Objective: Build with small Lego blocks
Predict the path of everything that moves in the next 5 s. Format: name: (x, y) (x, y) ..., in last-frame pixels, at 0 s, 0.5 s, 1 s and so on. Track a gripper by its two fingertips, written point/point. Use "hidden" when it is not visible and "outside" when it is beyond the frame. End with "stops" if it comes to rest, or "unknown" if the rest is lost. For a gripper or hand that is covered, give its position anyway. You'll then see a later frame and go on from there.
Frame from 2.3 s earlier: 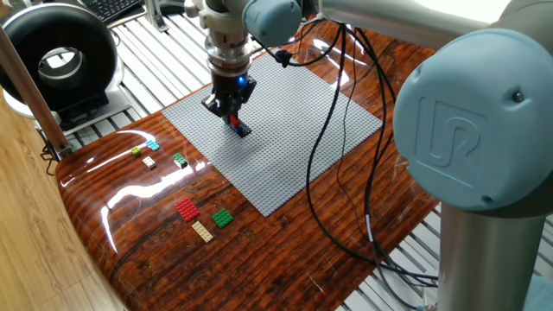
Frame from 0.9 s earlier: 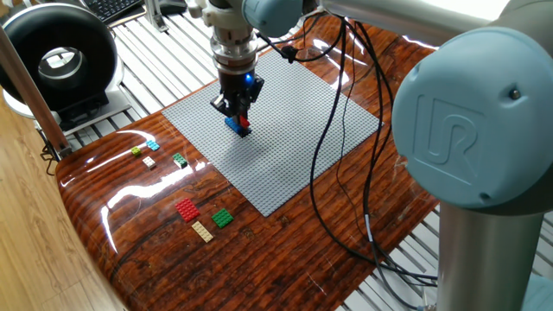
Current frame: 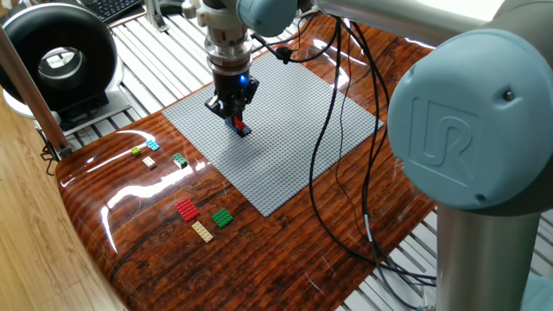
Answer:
gripper: (235, 121)/(235, 120) (234, 118)/(234, 117) (233, 117)/(234, 117) (231, 119)/(232, 119) (232, 119)/(232, 119) (233, 120)/(233, 120) (233, 120)/(233, 120) (228, 123)/(243, 113) (230, 120)/(244, 109) (233, 115)/(233, 115) (242, 114)/(242, 113)

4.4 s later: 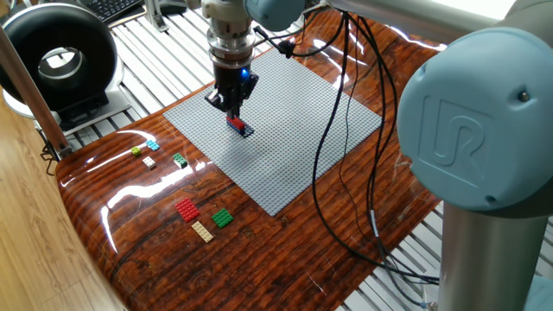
gripper: (232, 115)/(233, 115) (241, 113)/(241, 113) (233, 118)/(234, 118) (219, 126)/(219, 126) (206, 132)/(206, 132) (192, 137)/(192, 137) (184, 143)/(196, 136) (176, 146)/(192, 136) (174, 145)/(188, 136) (177, 144)/(192, 135) (173, 150)/(189, 142)

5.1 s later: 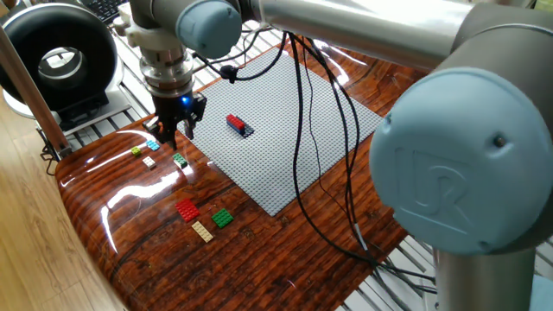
gripper: (177, 143)/(192, 134) (175, 149)/(190, 140) (174, 149)/(191, 139) (177, 151)/(195, 140) (180, 152)/(198, 142) (180, 150)/(199, 141) (183, 149)/(201, 140) (181, 153)/(199, 143) (172, 157)/(190, 148) (170, 159)/(188, 149) (173, 161)/(187, 152)

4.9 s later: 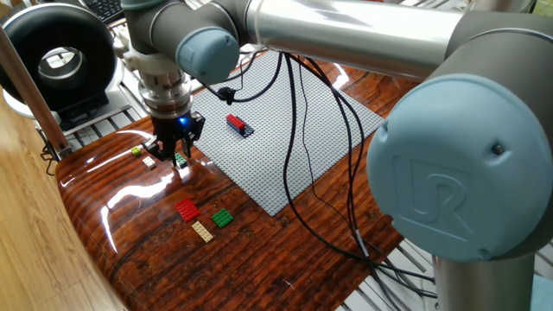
small green Lego brick: (180, 160) (182, 160) (183, 156) (183, 153) (187, 147) (192, 142) (195, 139) (213, 127) (231, 115) (239, 111) (239, 111)
gripper: (174, 162)/(188, 154) (182, 158)/(182, 158) (182, 156)/(183, 156) (179, 154)/(180, 154) (175, 150)/(175, 150) (193, 142)/(194, 142) (207, 135)/(207, 135) (220, 124)/(220, 124) (233, 114)/(233, 113) (237, 111)/(238, 111) (235, 115)/(235, 115)

